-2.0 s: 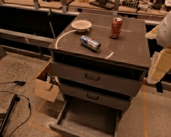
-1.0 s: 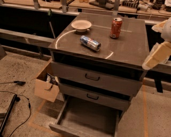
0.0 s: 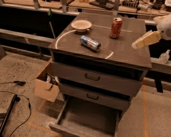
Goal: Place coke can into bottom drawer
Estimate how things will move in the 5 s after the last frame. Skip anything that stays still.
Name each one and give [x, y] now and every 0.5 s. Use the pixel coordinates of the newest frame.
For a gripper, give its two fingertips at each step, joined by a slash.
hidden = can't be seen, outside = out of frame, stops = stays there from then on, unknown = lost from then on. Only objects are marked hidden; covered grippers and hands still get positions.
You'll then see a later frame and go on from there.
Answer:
red coke can: [116, 28] [116, 28] [116, 28] [116, 28] [116, 28] [116, 28] [116, 28] [116, 28] [117, 26] [123, 27] [129, 27]
robot gripper with cream fingers: [134, 46]/[137, 41] [131, 44]/[134, 39] [127, 40]/[131, 36] [122, 37]/[126, 34] [117, 36]/[121, 32] [114, 34]/[118, 30] [112, 31]/[116, 28] [112, 29]/[116, 26] [114, 26]/[117, 23] [120, 27]/[123, 23] [125, 28]/[129, 23]

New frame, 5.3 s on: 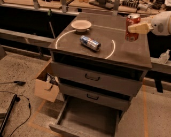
red coke can: [133, 28] [130, 27] [132, 29] [137, 35] [139, 56] [138, 71] [131, 81] [122, 90] [112, 98] [101, 106] [92, 110]
robot gripper with cream fingers: [129, 29]/[133, 23] [126, 29]/[130, 23] [129, 31]/[134, 23] [135, 38]/[140, 28] [139, 60]/[144, 49] [139, 76]/[144, 63] [132, 87]/[137, 73] [121, 96]/[127, 82] [111, 105]/[117, 90] [100, 112]/[105, 98] [91, 116]/[96, 103]

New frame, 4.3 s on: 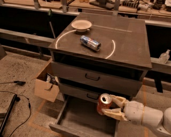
red coke can: [104, 104] [95, 109] [92, 110] [93, 112] [93, 113] [92, 113] [92, 114] [94, 115] stops
robot gripper with cream fingers: [103, 111]/[108, 96] [94, 115]/[99, 101] [90, 116]/[96, 103] [91, 118]/[97, 106] [91, 119]/[96, 107] [90, 118]/[96, 108] [90, 118]/[96, 109] [91, 119]/[98, 111] [92, 120]/[98, 112] stops

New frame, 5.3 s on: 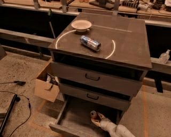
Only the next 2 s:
robot gripper with cream fingers: [92, 119]/[98, 113] [91, 120]/[97, 113] [91, 124]/[101, 111] [94, 128]/[108, 110] [100, 128]/[115, 111]

